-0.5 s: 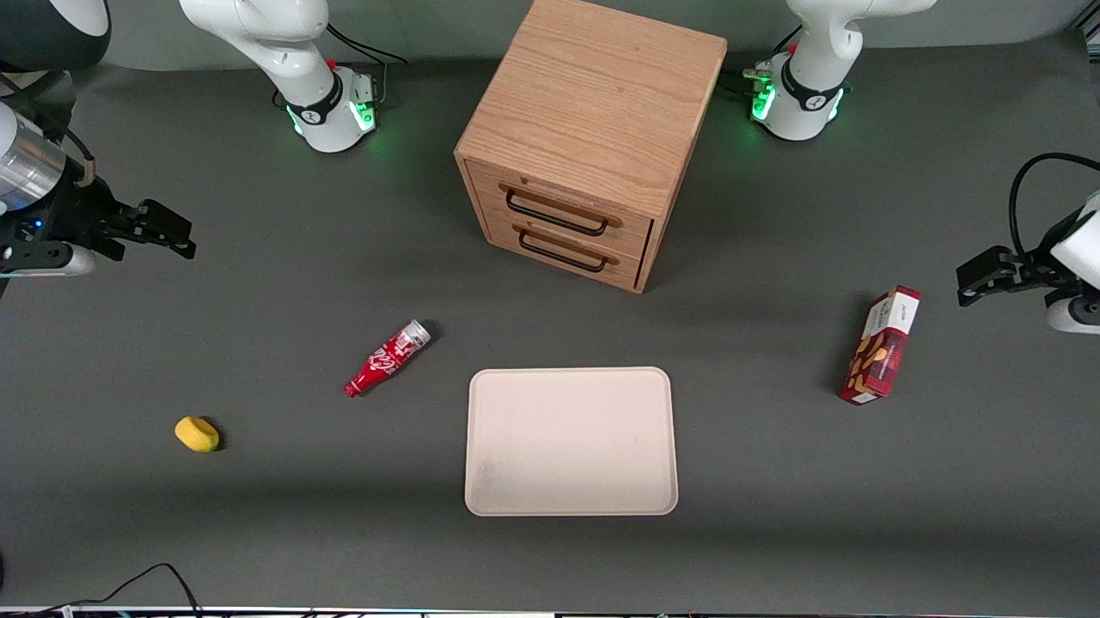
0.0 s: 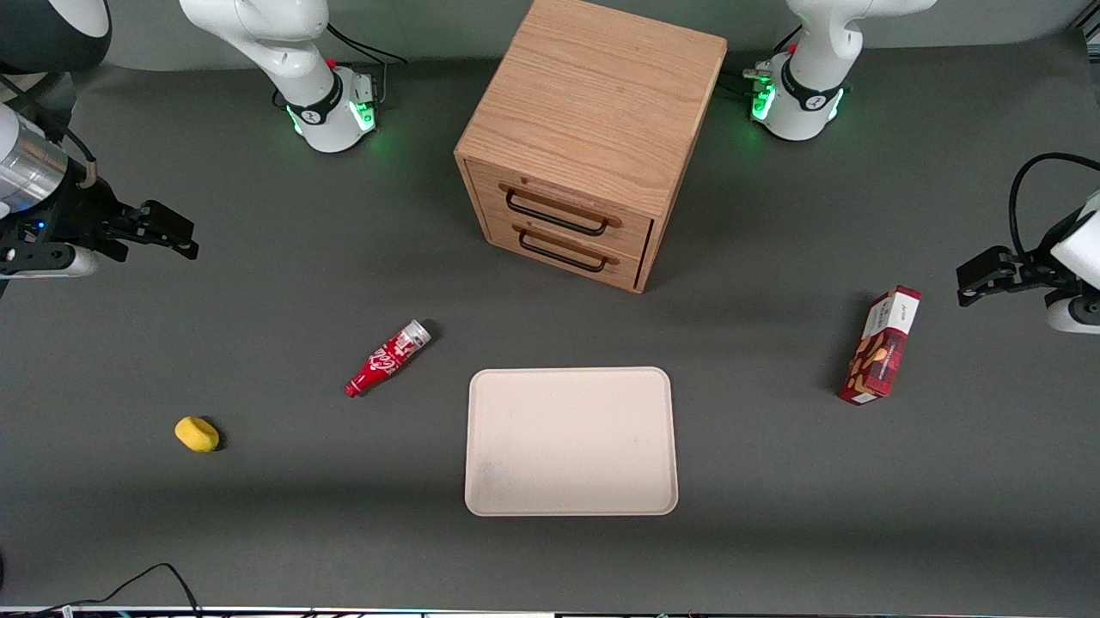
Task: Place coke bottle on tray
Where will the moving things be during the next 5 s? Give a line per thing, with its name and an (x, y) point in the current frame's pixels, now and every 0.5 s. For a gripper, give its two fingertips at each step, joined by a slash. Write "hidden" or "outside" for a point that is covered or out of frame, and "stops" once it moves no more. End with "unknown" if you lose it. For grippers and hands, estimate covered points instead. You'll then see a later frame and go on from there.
red coke bottle: (388, 357) (388, 357) (388, 357) (388, 357) (388, 357) (388, 357) (385, 370) (363, 398) (418, 429) (481, 444) (486, 439)
gripper: (131, 256)/(195, 254) (180, 272)/(240, 275) (325, 314)/(367, 344) (375, 333)/(405, 368) (386, 333)/(413, 368) (394, 340)/(413, 365) (392, 353)/(407, 372) (363, 376)/(385, 393) (404, 407)/(435, 408) (471, 429)/(497, 423) (477, 422)/(502, 421)

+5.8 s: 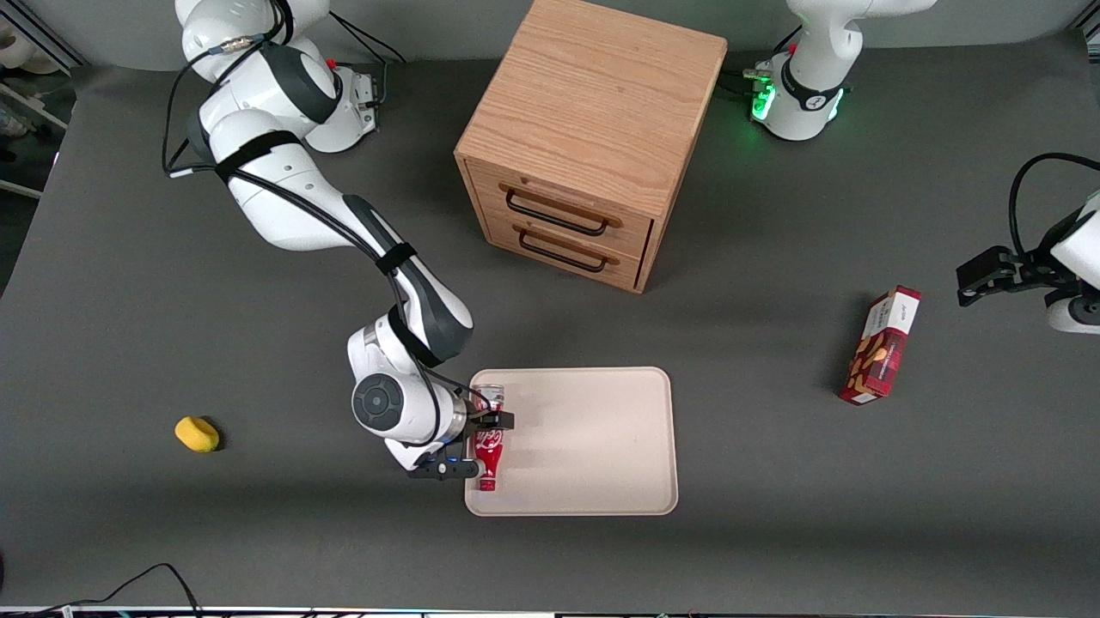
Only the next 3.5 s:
gripper: (463, 426)/(506, 425) (463, 427)/(507, 426) (465, 427)/(508, 425) (465, 428)/(509, 426) (466, 432)/(511, 430) (389, 432)/(440, 434) (258, 337)/(314, 346) (143, 279)/(201, 283)

